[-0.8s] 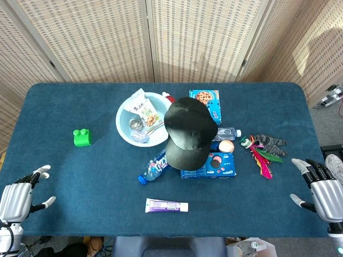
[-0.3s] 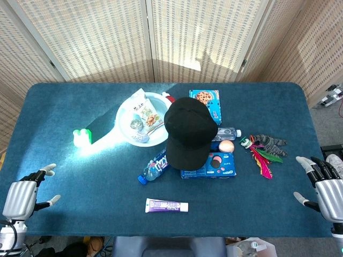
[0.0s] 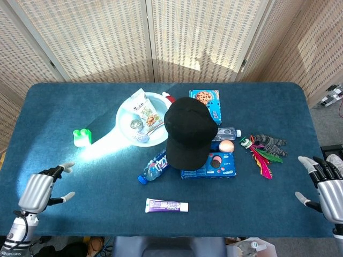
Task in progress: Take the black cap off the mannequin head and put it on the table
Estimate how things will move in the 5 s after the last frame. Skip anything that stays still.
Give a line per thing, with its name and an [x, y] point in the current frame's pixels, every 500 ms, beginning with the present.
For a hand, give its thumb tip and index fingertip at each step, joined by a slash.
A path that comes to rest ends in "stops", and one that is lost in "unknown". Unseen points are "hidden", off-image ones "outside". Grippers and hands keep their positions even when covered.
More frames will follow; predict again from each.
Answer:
black baseball cap: [190, 133] [190, 133] [190, 133] [190, 133] [190, 133] [190, 133] [190, 133] [189, 133] [189, 132] [188, 127] [185, 118]
left robot hand: [74, 193]/[74, 163] [109, 189]/[114, 165] [140, 184]/[148, 164] [159, 177]/[167, 161] [166, 172]/[173, 157] [173, 168]/[180, 154] [178, 169]/[185, 155] [183, 169]/[191, 154] [184, 167]/[191, 154] [183, 160]/[188, 149] [178, 144]/[181, 135]
right robot hand: [296, 193]/[299, 157] [297, 195]/[301, 159] [300, 196]/[303, 160] [302, 197]/[307, 161] [305, 198]/[310, 162] [307, 198]/[312, 162] [308, 199]/[314, 162] [309, 199]/[315, 163] stops

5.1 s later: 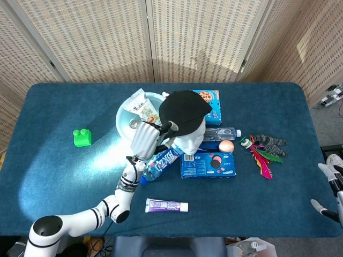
black baseball cap: [182, 114] [168, 105] [135, 101] [101, 115] [87, 135] [94, 139] [97, 143] [98, 147] [99, 151] stops
left robot hand: [175, 138]/[177, 129] [158, 119]/[159, 111] [121, 110]/[122, 103] [88, 125]/[88, 119] [77, 144]/[78, 138] [89, 158]/[91, 151] [98, 166]/[99, 158] [97, 173]/[104, 151] [93, 179]/[99, 147] [76, 182]/[75, 147] [60, 193]/[54, 156]
right robot hand: [311, 200]/[318, 164] [312, 201]/[319, 165] [311, 200]/[318, 164] [307, 198]/[313, 162] [305, 198]/[310, 162] [303, 198]/[309, 162] [304, 198]/[309, 163] [305, 198]/[310, 163] [305, 198]/[310, 163] [302, 198]/[307, 162] [294, 198]/[295, 162]

